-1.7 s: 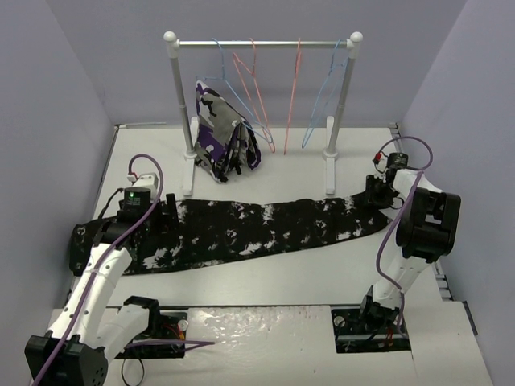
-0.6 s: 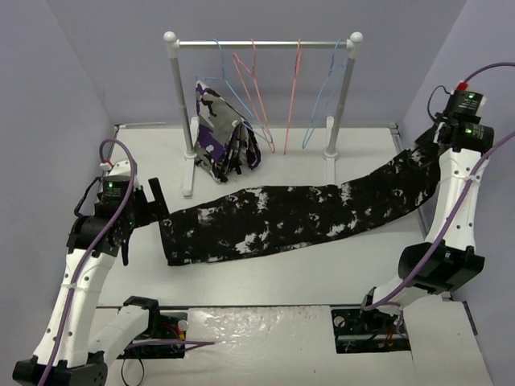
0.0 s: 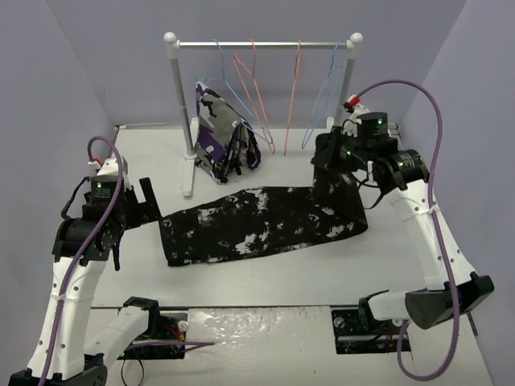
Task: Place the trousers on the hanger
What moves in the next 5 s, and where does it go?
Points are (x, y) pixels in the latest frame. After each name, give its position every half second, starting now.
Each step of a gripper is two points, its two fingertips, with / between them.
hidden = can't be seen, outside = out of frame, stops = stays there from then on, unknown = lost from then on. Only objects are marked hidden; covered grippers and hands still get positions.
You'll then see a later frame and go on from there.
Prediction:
black and white trousers: (271, 216) (259, 219) (250, 223) (248, 225) (247, 226) stops
robot's left gripper: (123, 214)/(155, 206) (123, 214)/(155, 206) (123, 224)/(155, 216) (125, 229)/(157, 220) (127, 230)/(158, 220) (127, 230)/(158, 220) (127, 232)/(157, 221) (137, 225)/(165, 214) (187, 218)/(205, 207) (172, 243)/(180, 236) (168, 210)/(176, 203)
robot's right gripper: (314, 160)/(314, 160) (247, 174)/(248, 174) (229, 185)/(230, 185) (208, 205)/(209, 205) (201, 208)/(201, 207) (196, 207)/(196, 206) (182, 226)/(196, 223) (190, 213)/(208, 208) (289, 198)/(306, 201) (307, 201)/(324, 205) (302, 204)/(305, 205)

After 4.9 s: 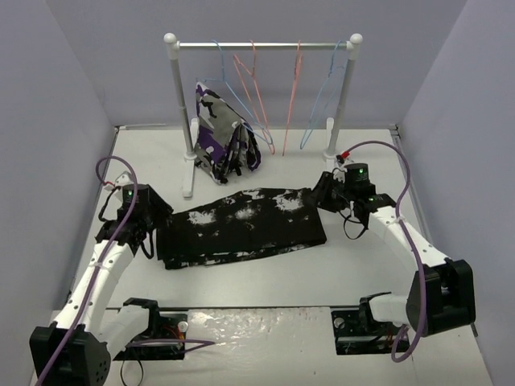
blue wire hanger: (325, 95) (325, 95) (325, 95) (325, 95) (325, 95) (325, 95) (326, 95) (329, 93) (332, 89) (333, 93) (336, 114)
robot's left gripper: (160, 213)/(168, 206) (174, 230)/(181, 224) (173, 203)/(182, 196) (181, 241)/(190, 234) (161, 222)/(178, 211) (136, 220)/(166, 210) (133, 229)/(164, 220) (136, 230)/(167, 221) (138, 231)/(168, 222) (141, 232)/(170, 224) (144, 233)/(173, 225)
robot's right gripper: (305, 200)/(311, 202) (305, 231)/(306, 231) (313, 187)/(314, 188) (308, 204)/(309, 204) (327, 157)/(339, 162) (311, 106)/(337, 111) (310, 100)/(328, 104) (323, 102)/(323, 102) (330, 93)/(330, 93) (327, 92)/(327, 92) (331, 123)/(331, 123)

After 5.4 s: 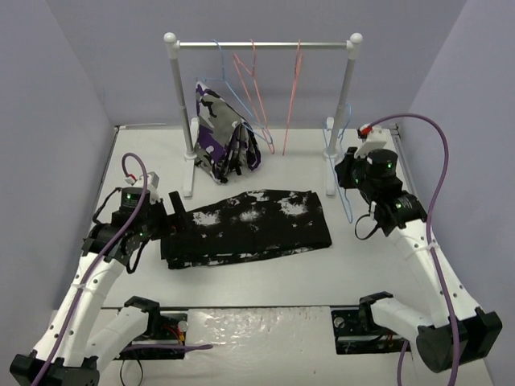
black and white trousers: (247, 229) (247, 229) (247, 229) (245, 231) (231, 238) (216, 244) (216, 244) (219, 244) (219, 244) (220, 241) (229, 238)
blue wire hanger: (339, 162) (335, 176) (331, 189) (330, 197) (330, 206) (330, 210) (333, 214) (336, 216) (334, 217) (319, 213) (314, 211)
robot's left gripper: (163, 227)/(190, 220) (209, 203)/(236, 198) (259, 201)/(287, 198) (237, 243)/(263, 241) (204, 256)/(230, 249) (225, 229)/(253, 227) (270, 244)/(294, 249) (282, 248)/(305, 255) (287, 250)/(292, 251) (283, 240)/(283, 240) (297, 224)/(297, 224)
robot's right gripper: (337, 167)/(337, 167) (332, 190)/(332, 190) (333, 193)/(333, 193) (330, 201)/(330, 201) (328, 211)/(328, 211) (328, 214)/(328, 214) (332, 217)/(332, 217) (333, 218)/(333, 218) (332, 219)/(332, 219) (319, 218)/(319, 218) (313, 215)/(313, 215)

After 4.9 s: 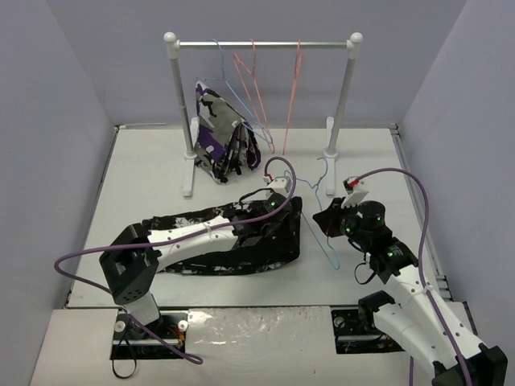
black and white trousers: (226, 239) (241, 232) (248, 228) (252, 229) (254, 229) stops
blue wire hanger: (314, 211) (315, 210) (319, 211) (324, 215) (324, 219) (321, 224) (319, 227) (319, 227) (317, 227) (312, 227) (308, 228)
robot's left gripper: (294, 226)/(294, 226) (307, 211)/(308, 211) (308, 202)/(309, 202) (306, 197)/(318, 197) (287, 204)/(302, 205) (281, 206)/(298, 207) (298, 202)/(315, 203) (308, 201)/(316, 201) (311, 198)/(311, 198) (304, 198)/(304, 198) (302, 200)/(302, 200)
robot's right gripper: (314, 216)/(314, 216) (313, 214)/(313, 214) (314, 218)/(314, 218) (314, 220)/(314, 220) (314, 223)/(314, 223) (311, 230)/(311, 230) (307, 233)/(307, 233) (307, 233)/(307, 233) (307, 233)/(307, 233) (309, 220)/(325, 220) (319, 209)/(337, 213)

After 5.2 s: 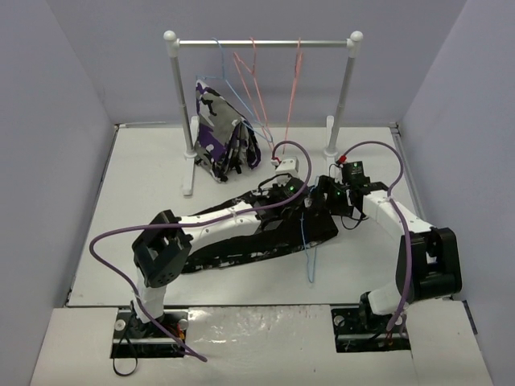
black and white trousers: (257, 228) (257, 228) (257, 227) (259, 221) (260, 221) (264, 218) (265, 219) (266, 221) (265, 222) (265, 218) (271, 216)
blue wire hanger: (307, 228) (305, 229) (300, 230) (279, 223) (267, 225) (259, 229) (252, 230) (249, 227) (248, 221) (245, 211) (245, 197)
robot's left gripper: (301, 200)/(301, 200) (297, 202)/(297, 202) (292, 204)/(292, 204) (264, 193)/(264, 193) (248, 198)/(248, 198) (242, 203)/(242, 203) (232, 204)/(232, 204) (231, 202)/(231, 202) (232, 193)/(232, 193) (231, 174)/(231, 174) (232, 158)/(232, 158)
robot's right gripper: (313, 210)/(330, 214) (316, 208)/(329, 212) (319, 209)/(319, 209) (320, 193)/(320, 193) (324, 193)/(324, 193) (326, 187)/(326, 187) (331, 189)/(331, 189) (336, 197)/(336, 197) (339, 205)/(339, 205) (334, 213)/(334, 213) (311, 216)/(324, 219)

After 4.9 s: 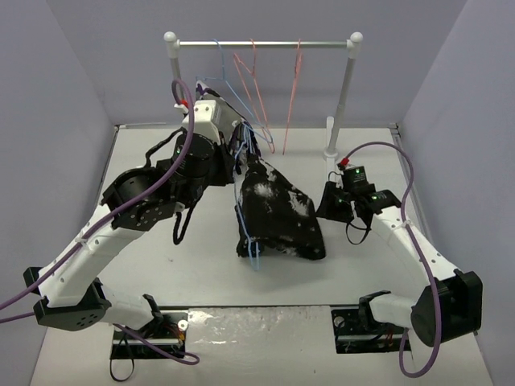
black and white trousers: (276, 213) (253, 227) (261, 224) (265, 221) (261, 218) (236, 218) (194, 231) (189, 220) (217, 171) (207, 165) (200, 163)
blue wire hanger: (246, 197) (242, 197) (255, 191) (260, 188) (253, 185) (218, 181) (170, 193) (170, 183) (198, 133) (189, 119) (177, 118)
robot's left gripper: (233, 159)/(233, 159) (241, 158)/(241, 158) (263, 155)/(263, 155) (269, 152)/(269, 152) (264, 148)/(264, 148) (216, 145)/(216, 145) (169, 156)/(169, 156) (174, 134)/(174, 134) (195, 95)/(195, 95) (191, 80)/(191, 80) (168, 83)/(168, 83)
robot's right gripper: (318, 215)/(325, 217) (308, 183)/(326, 185) (288, 184)/(305, 182) (261, 192)/(279, 186) (251, 193)/(268, 186) (282, 185)/(302, 178) (281, 183)/(303, 177) (279, 186)/(302, 180) (296, 194)/(325, 188) (305, 195)/(336, 190) (306, 197)/(337, 190)

